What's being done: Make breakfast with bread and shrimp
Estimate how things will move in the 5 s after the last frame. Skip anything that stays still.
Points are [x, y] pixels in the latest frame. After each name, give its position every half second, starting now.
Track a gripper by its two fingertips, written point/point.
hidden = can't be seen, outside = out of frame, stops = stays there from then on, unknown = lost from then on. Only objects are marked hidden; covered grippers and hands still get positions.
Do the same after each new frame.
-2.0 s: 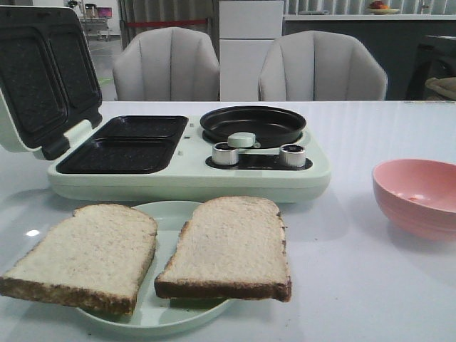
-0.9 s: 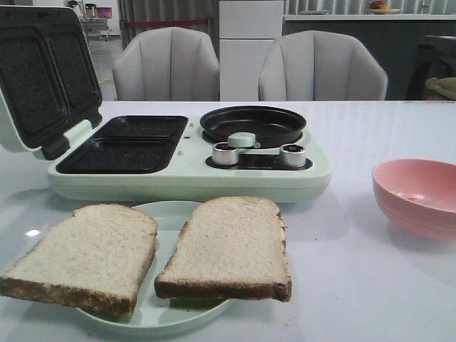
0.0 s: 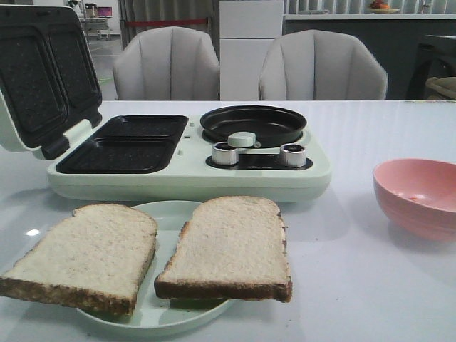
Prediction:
bread slice: [87, 258] [87, 258] [87, 258] [87, 258] [87, 258] [87, 258] [87, 258] [87, 257] [84, 248] [85, 105] [136, 35]
robot's left gripper: outside outside outside outside outside outside [42, 254]/[17, 328] [65, 283]/[54, 317] [45, 274]/[39, 294] [25, 98]/[24, 117] [91, 8]/[91, 25]

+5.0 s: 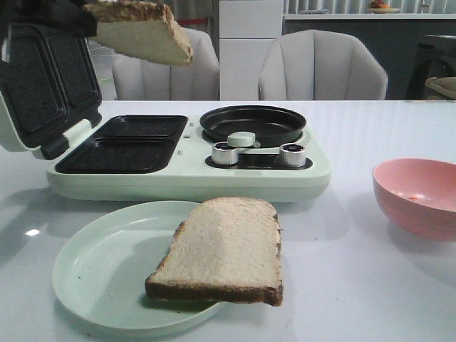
bread slice: [139, 32] [158, 57] [162, 102] [153, 120] stops
robot's left gripper: [96, 12]/[96, 29] [134, 39]/[135, 51] [148, 98]/[149, 107] [140, 97]/[141, 128] [105, 52]/[124, 81] outside outside outside stops
robot's right gripper: outside outside outside outside outside outside outside outside [296, 229]/[361, 261] [242, 250]/[300, 275] [227, 248]/[272, 267]

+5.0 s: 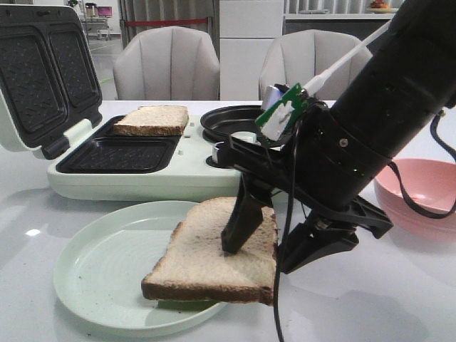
bread slice: [217, 252] [212, 257] [211, 190] [181, 171] [151, 154] [120, 136] [120, 140] stops
robot's right gripper: [227, 248]/[272, 267] [236, 253]/[259, 264] [229, 164]/[253, 178] [194, 16]/[217, 37] [144, 73]/[161, 85] [128, 116]/[156, 133] [158, 72]/[192, 89] outside/[273, 2] outside outside outside

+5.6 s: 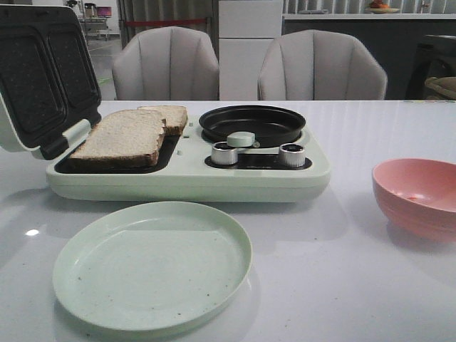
mint green sandwich maker lid: [43, 80] [43, 80] [43, 80] [52, 76] [96, 105] [121, 122] [121, 124] stops
robot's left gripper: outside outside outside outside/[5, 50] [59, 24]/[67, 21] [28, 26]/[36, 24] outside outside stops

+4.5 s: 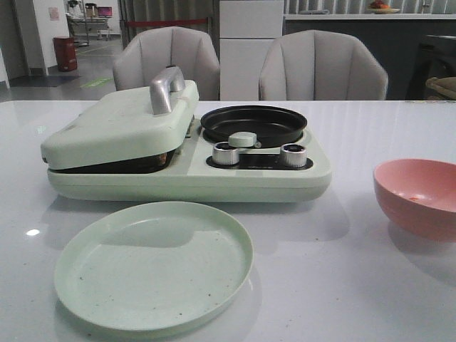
pink bowl: [425, 199] [425, 199] [425, 199] [415, 195] [354, 89] [298, 25] [268, 11] [268, 12] [274, 14] [328, 37] [409, 120]
shrimp: [415, 202] [415, 202] [415, 202] [403, 200] [336, 106] [286, 47] [258, 44] [250, 75] [246, 113] [244, 134] [244, 134]
shrimp: hidden hidden hidden hidden [351, 85] [312, 48] [282, 41] [276, 72] [276, 110] [276, 131] [276, 131]
robot's right gripper: outside outside outside outside [399, 86]/[415, 83] outside outside outside outside outside outside

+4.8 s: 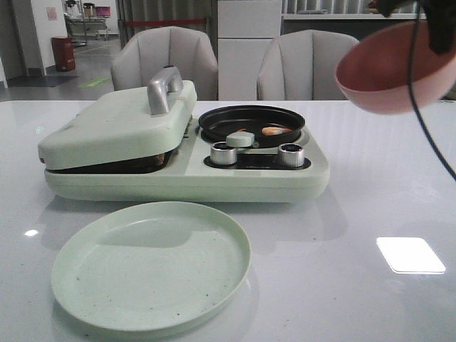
pink bowl: [399, 68] [423, 198] [417, 208] stops
robot's right gripper: [446, 50]/outside outside outside outside outside outside stops

